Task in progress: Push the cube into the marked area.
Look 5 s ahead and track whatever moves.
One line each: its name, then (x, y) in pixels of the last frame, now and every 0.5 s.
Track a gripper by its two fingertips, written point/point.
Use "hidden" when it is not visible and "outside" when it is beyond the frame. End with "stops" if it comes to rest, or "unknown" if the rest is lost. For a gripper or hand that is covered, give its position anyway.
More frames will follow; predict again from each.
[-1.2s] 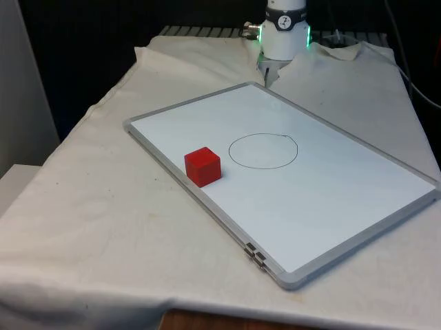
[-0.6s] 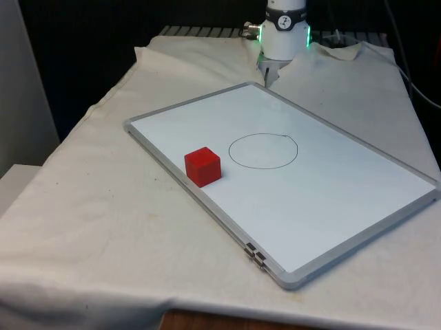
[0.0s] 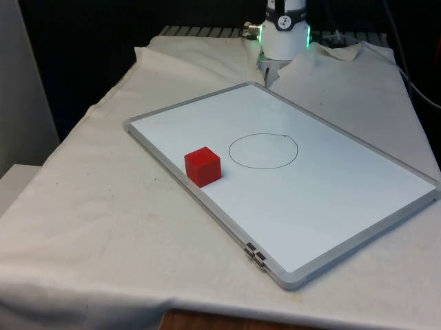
red cube: (203, 166) (203, 166) (203, 166) (203, 166) (203, 166) (203, 166) (203, 166) (203, 166) (203, 166) (213, 163) (223, 159)
black robot gripper: (278, 12)/(283, 12) (270, 46)/(276, 46) (259, 70)/(265, 70) (240, 92)/(246, 92) (220, 104)/(225, 104) (198, 117)/(204, 117) (181, 134)/(187, 134) (176, 152)/(181, 151) (176, 168)/(181, 168) (189, 167)/(194, 166) (202, 165)/(207, 165)

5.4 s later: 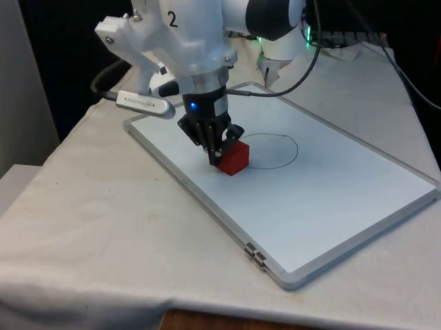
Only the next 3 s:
red cube: (232, 156) (246, 147) (261, 143) (268, 143) (273, 144) stops
black robot gripper: (213, 164)/(218, 164) (226, 149)/(230, 149) (241, 142)/(246, 142) (240, 135)/(244, 135) (234, 126)/(239, 126) (232, 123)/(237, 123) (229, 120)/(234, 120)

